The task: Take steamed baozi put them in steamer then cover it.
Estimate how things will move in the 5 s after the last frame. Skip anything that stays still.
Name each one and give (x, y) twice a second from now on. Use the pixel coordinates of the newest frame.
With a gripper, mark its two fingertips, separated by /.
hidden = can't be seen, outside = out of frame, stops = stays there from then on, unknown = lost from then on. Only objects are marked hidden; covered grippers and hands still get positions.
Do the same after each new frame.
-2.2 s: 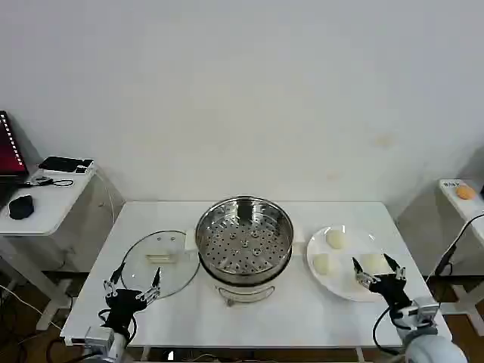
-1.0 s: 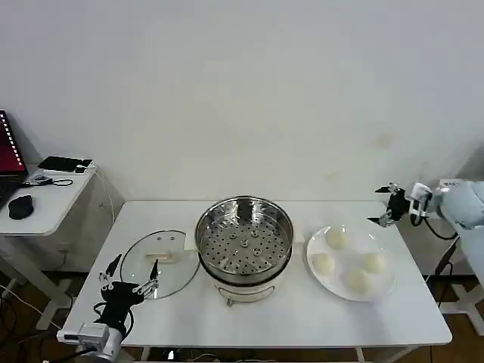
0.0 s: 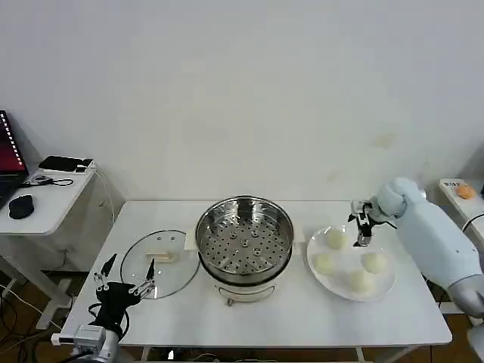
white baozi: (337, 239) (337, 239) (337, 239) (337, 238) (338, 224) (318, 210) (284, 202) (256, 197) (251, 206) (244, 213) (238, 219)
robot's left gripper: (120, 252)/(153, 256) (118, 252)/(151, 257) (120, 254)/(152, 259) (121, 257)/(153, 261) (123, 257)/(155, 261) (121, 254)/(153, 258) (120, 261)/(152, 264) (122, 264)/(154, 268) (120, 265)/(152, 269) (119, 268)/(151, 271) (119, 270)/(151, 273)
robot's right gripper: (348, 249)/(344, 228) (341, 252)/(337, 232) (338, 250)/(335, 230) (337, 248)/(335, 232) (339, 231)/(337, 215) (301, 193)/(298, 175) (265, 204)/(253, 187) (262, 204)/(244, 196) (258, 213)/(239, 209) (250, 222)/(232, 218) (250, 224)/(227, 219)

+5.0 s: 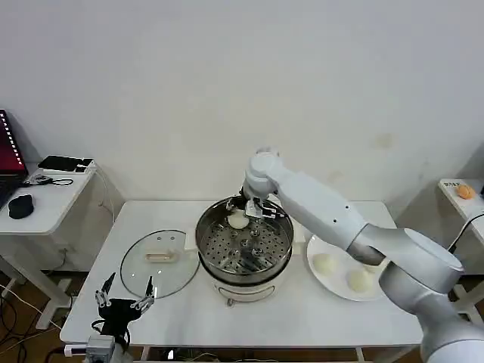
white baozi: (324, 263) (324, 263) (324, 263) (324, 263) (324, 263) (324, 263) (324, 263) (324, 263) (324, 263) (325, 262) (329, 245)
robot's left gripper: (119, 270)/(151, 273) (121, 270)/(153, 273) (122, 265)/(155, 268) (128, 260)/(160, 264) (129, 259)/(161, 263) (127, 262)/(159, 266) (127, 265)/(158, 269) (127, 266)/(158, 270) (127, 268)/(158, 272) (128, 269)/(159, 272) (131, 265)/(162, 268)
robot's right gripper: (250, 224)/(227, 219) (249, 215)/(226, 207) (263, 196)/(247, 175) (313, 210)/(307, 186) (332, 244)/(327, 221) (329, 265)/(324, 243) (329, 274)/(323, 253) (326, 277)/(322, 255) (324, 277)/(319, 255) (324, 274)/(321, 258) (329, 253)/(326, 235)

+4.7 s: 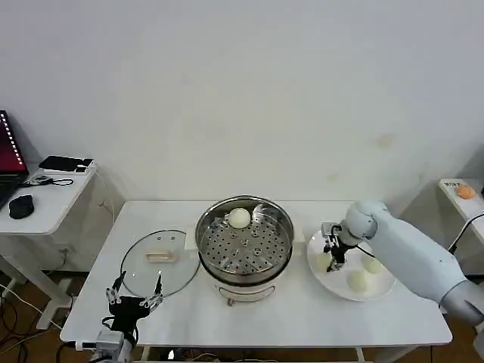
white baozi: (325, 262) (324, 238) (284, 228) (244, 218) (226, 228) (220, 237) (219, 242) stops
robot's left gripper: (129, 269)/(160, 272) (132, 265)/(162, 268) (131, 260)/(162, 265) (127, 257)/(160, 261) (125, 256)/(158, 259) (126, 256)/(159, 259) (127, 257)/(160, 260) (128, 256)/(161, 259) (130, 256)/(163, 259) (131, 259)/(163, 262) (132, 263)/(163, 266)
robot's right gripper: (325, 272)/(322, 256) (325, 237)/(321, 219) (284, 213)/(280, 193) (238, 227)/(233, 209) (225, 246)/(221, 229) (220, 252)/(216, 235) (219, 253)/(215, 231) (235, 243)/(229, 221) (290, 235)/(284, 212) (335, 251)/(329, 228) (353, 276)/(345, 254)

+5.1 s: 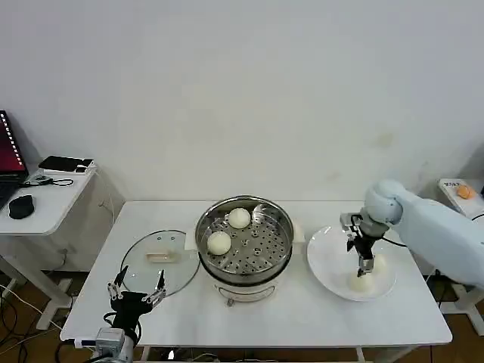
white baozi: (360, 281) (360, 281) (360, 281) (360, 281) (358, 274) (345, 248) (324, 221) (277, 201) (258, 210) (248, 229) (247, 244)
robot's right gripper: (355, 281)/(347, 259) (362, 291)/(354, 269) (363, 294)/(355, 272) (361, 295)/(354, 273) (360, 292)/(355, 275) (357, 274)/(352, 257) (319, 224)/(315, 207) (272, 213)/(261, 196) (265, 223)/(248, 213) (256, 241)/(236, 234) (257, 254)/(236, 250)

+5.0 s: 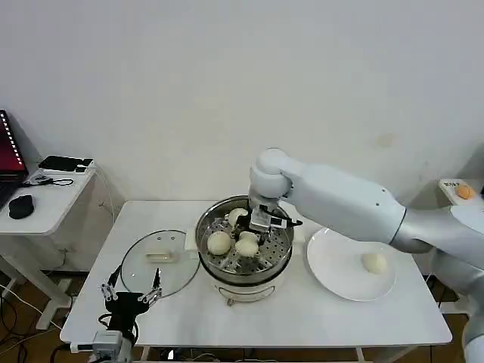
white baozi: (247, 244) (244, 255) (241, 261) stops
robot's left gripper: (125, 263)/(157, 265) (123, 263)/(156, 265) (124, 263)/(157, 266) (126, 263)/(158, 265) (132, 260)/(164, 263) (137, 258)/(168, 263) (138, 264)/(168, 269) (138, 269)/(168, 274) stops
robot's right gripper: (257, 254)/(236, 250) (254, 265)/(233, 261) (254, 271)/(227, 266) (257, 255)/(231, 248) (274, 218)/(258, 197) (330, 220)/(324, 197) (357, 248)/(352, 226) (370, 263)/(364, 242) (376, 270)/(371, 248) (377, 274)/(371, 252) (376, 275)/(371, 255)

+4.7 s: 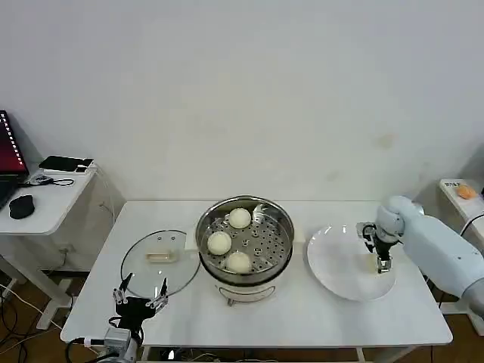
white baozi: (374, 262) (375, 261) (356, 246) (325, 221) (290, 201) (264, 215) (266, 230) (269, 235) stops
robot's left gripper: (136, 271)/(166, 275) (136, 271)/(166, 276) (137, 270)/(167, 274) (138, 264)/(167, 269) (135, 258)/(165, 262) (135, 255)/(165, 259) (132, 255)/(164, 259) (133, 255)/(164, 259) (132, 255)/(163, 258) (132, 254)/(163, 258) (133, 258)/(163, 262)
robot's right gripper: (376, 275)/(371, 254) (375, 274)/(371, 258) (377, 268)/(373, 251) (343, 233)/(340, 215) (284, 212)/(281, 194) (261, 230)/(257, 212) (269, 247)/(263, 230) (272, 251)/(265, 229) (273, 240)/(267, 218) (262, 178)/(265, 153) (297, 136)/(317, 115)

